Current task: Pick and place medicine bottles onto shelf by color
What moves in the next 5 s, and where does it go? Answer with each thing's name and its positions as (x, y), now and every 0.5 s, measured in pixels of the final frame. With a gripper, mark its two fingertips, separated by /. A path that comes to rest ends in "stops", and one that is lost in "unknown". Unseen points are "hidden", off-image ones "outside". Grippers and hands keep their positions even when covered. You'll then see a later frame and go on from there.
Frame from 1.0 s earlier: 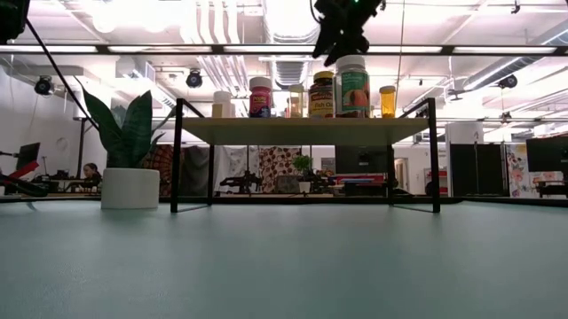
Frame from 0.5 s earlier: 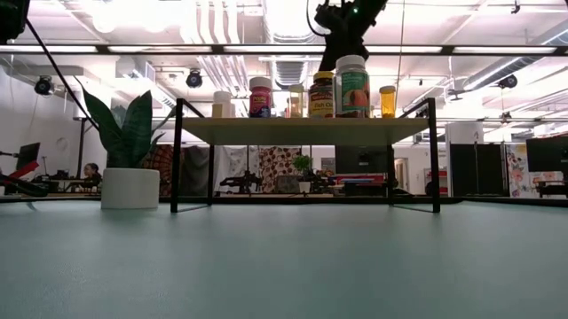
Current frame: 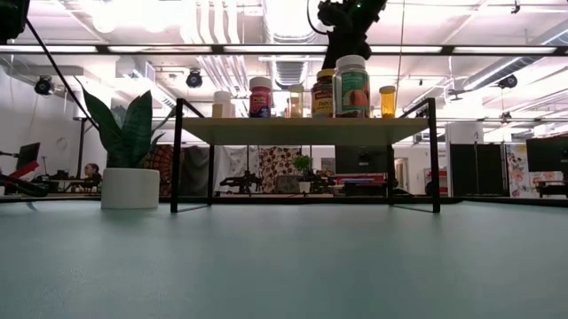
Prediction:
large green-labelled gummy bottle: (352, 88) (352, 88) (352, 88) (341, 89) stops
robot's left gripper: outside outside outside outside outside outside outside outside outside outside (150, 29)/(137, 16)
robot's right gripper: (319, 73)/(319, 73) (320, 54)/(320, 54) (346, 42)/(346, 42) (335, 64)/(335, 64) (332, 49)/(332, 50) outside (335, 8)/(335, 8) outside (405, 35)/(405, 35) (409, 19)/(409, 19) (452, 20)/(452, 20)

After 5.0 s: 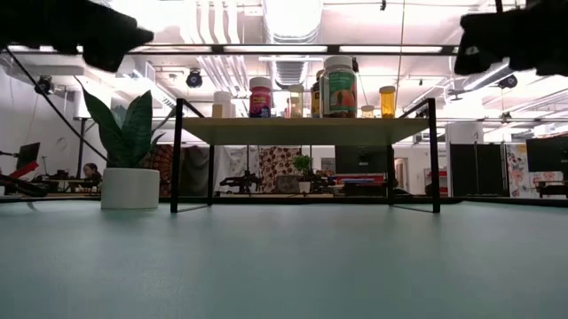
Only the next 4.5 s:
robot's left gripper: (150, 29)/(137, 16) (134, 42)/(130, 40) (130, 34)/(128, 32) (132, 40)/(130, 39) (133, 48)/(131, 47) (134, 54)/(132, 54) (135, 59)/(133, 58) (136, 65)/(134, 64) (136, 73)/(134, 72) (137, 86)/(135, 86)
robot's right gripper: (452, 20)/(452, 20) outside (451, 16)/(450, 16) (440, 42)/(440, 42) stops

